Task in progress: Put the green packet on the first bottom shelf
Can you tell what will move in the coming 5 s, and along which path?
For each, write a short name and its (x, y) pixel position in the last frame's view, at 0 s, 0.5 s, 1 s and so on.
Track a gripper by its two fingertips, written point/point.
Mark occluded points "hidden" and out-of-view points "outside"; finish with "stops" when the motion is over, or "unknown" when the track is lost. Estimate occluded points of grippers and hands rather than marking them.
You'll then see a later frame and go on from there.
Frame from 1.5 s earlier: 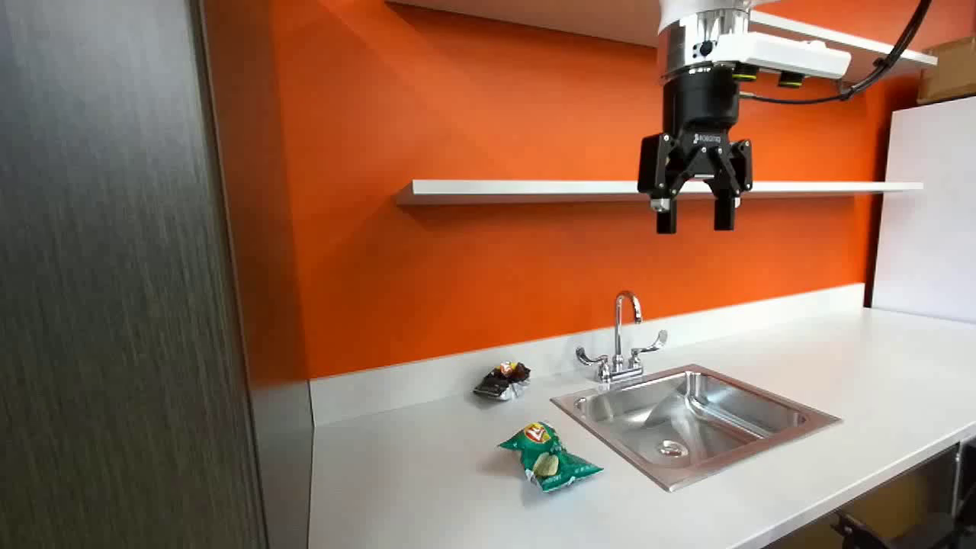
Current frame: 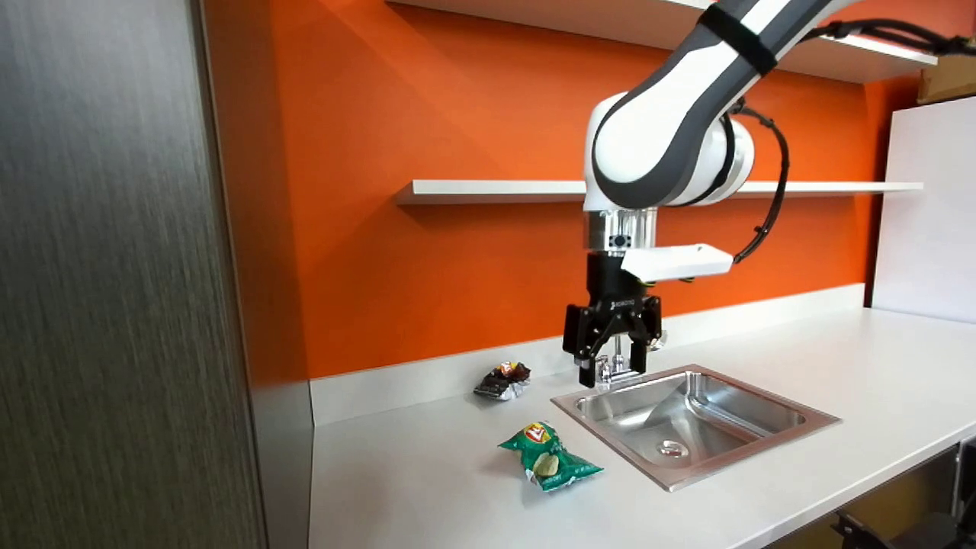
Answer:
green chip packet: (549, 457) (549, 457) (549, 457) (549, 457) (549, 457) (549, 457) (549, 457) (548, 456) (548, 454) (544, 446) (535, 414)
gripper: (635, 369)/(591, 383) (611, 405)/(569, 422) (587, 421)/(547, 438) (578, 426)/(539, 443) (576, 433)/(537, 449) (572, 439)/(534, 455) (572, 440)/(534, 456) (563, 450)/(543, 458) (551, 447)/(549, 448) (549, 443)/(548, 443) (534, 407)/(534, 407)

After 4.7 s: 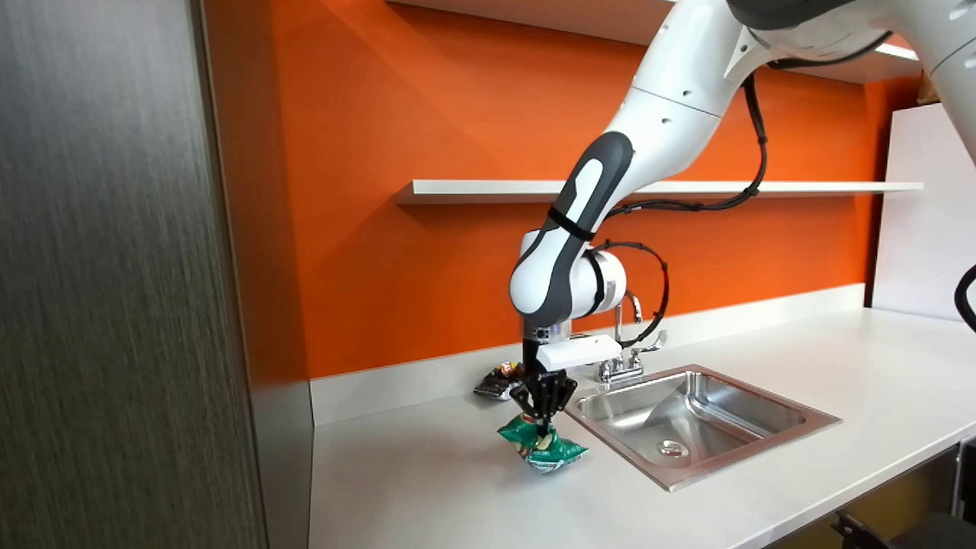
green chip packet: (541, 442) (531, 399) (534, 338) (520, 254) (509, 176) (509, 139) (497, 140) (488, 157) (483, 165) stops
gripper: (545, 436)/(544, 436) (534, 393)/(533, 393) (539, 335)/(538, 335) (523, 243)/(522, 243) (513, 167)/(513, 167) (519, 129)/(518, 129) (501, 133)/(500, 133) (490, 156)/(489, 156) (493, 154)/(476, 154) (507, 136)/(466, 137) (536, 144)/(487, 147)

